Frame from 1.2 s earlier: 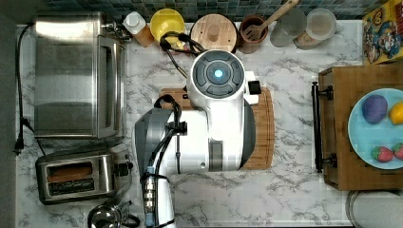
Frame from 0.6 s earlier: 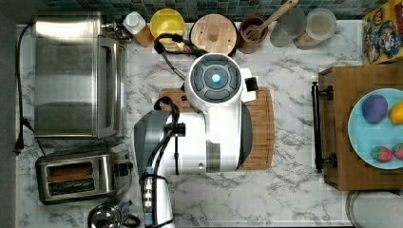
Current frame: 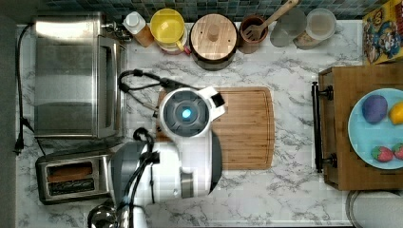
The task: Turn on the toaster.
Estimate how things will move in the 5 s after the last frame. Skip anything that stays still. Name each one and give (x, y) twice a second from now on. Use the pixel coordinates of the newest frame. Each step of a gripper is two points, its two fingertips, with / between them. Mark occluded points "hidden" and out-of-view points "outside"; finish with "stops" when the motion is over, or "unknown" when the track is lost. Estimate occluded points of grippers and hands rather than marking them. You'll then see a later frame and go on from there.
gripper: (182, 122)/(177, 120) (147, 154)/(141, 153) (124, 167)/(118, 168) (127, 167)/(122, 168) (129, 169)/(124, 171) (129, 168)/(123, 170) (130, 170)/(125, 171) (132, 170)/(126, 171) (132, 169)/(126, 171) (133, 167)/(128, 167) (133, 167)/(128, 167)

